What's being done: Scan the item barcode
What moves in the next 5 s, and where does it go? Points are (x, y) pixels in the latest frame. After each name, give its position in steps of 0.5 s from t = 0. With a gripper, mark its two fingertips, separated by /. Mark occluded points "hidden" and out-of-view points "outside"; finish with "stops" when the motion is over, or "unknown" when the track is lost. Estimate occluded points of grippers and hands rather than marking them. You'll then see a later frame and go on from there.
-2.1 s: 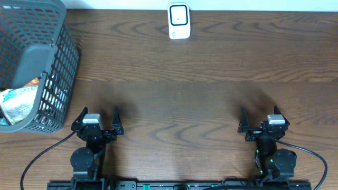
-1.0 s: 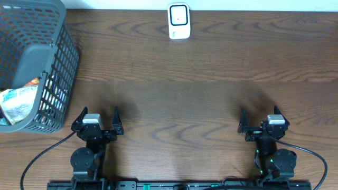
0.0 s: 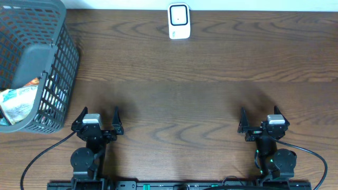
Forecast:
robot's left gripper: (87, 108)/(116, 108) (87, 108)/(116, 108) (110, 103)/(132, 113) (89, 91)/(120, 108) (79, 48)/(114, 52) outside/(24, 17) outside/(3, 22) outside/(8, 46) (2, 90)/(21, 69) (14, 100)/(29, 79) (22, 103)/(32, 90)

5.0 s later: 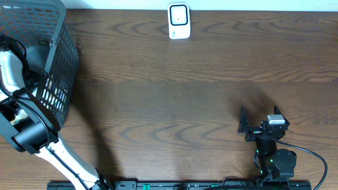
white and blue snack bag: (25, 102) (29, 98) (8, 46) (96, 33) (137, 50) (178, 68) (194, 75) stops
robot's left gripper: (22, 103)/(32, 90) (23, 96)/(24, 95) outside (80, 16)/(81, 15) (169, 47)/(170, 47) (175, 59)/(193, 63) (114, 17)/(137, 15) (12, 35)/(37, 20) outside/(7, 55) (3, 79)/(23, 72) (16, 88)/(35, 88)

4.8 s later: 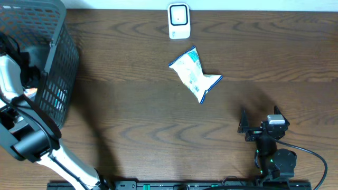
robot's left gripper: (16, 86)/(35, 84) (14, 82)/(33, 85) (23, 84)/(39, 88) (33, 87)/(34, 87) (27, 81)/(39, 84) (25, 84)/(37, 89) (27, 89)/(28, 89) (30, 59)/(31, 59) (35, 10)/(36, 10) (139, 41)/(141, 41) (159, 56)/(160, 55)

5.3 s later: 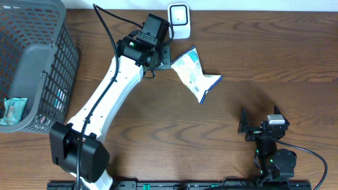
robot's left gripper: (160, 59)/(161, 59) (162, 61)/(164, 60) (158, 72)/(170, 71) (148, 56)/(164, 54) (42, 38)/(66, 24) (0, 62)/(27, 44) outside/(13, 48) outside/(22, 59) (2, 84)/(26, 68) (15, 91)/(37, 78) (30, 98)/(51, 89)

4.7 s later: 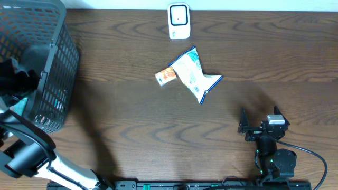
small teal tissue pack: (59, 98) (59, 98) (59, 98) hidden hidden (44, 93) (18, 67) (42, 31) (117, 38) (162, 67) (176, 90)
robot's left gripper: (21, 95)/(43, 83) (33, 99)/(53, 91) (38, 97)/(56, 90) (44, 90)/(59, 85) (50, 99)/(64, 93) (54, 97)/(56, 96) (20, 67)/(21, 65) outside (127, 27)/(129, 26) (171, 65)/(173, 65) (170, 75)/(186, 72)

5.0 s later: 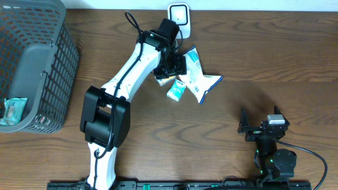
robot's left gripper: (170, 75)/(186, 72) (140, 51)/(160, 46) (10, 42)/(38, 22) outside/(23, 32) outside outside outside outside/(9, 89) outside/(15, 94) (6, 110)/(21, 99) (7, 113)/(21, 100)

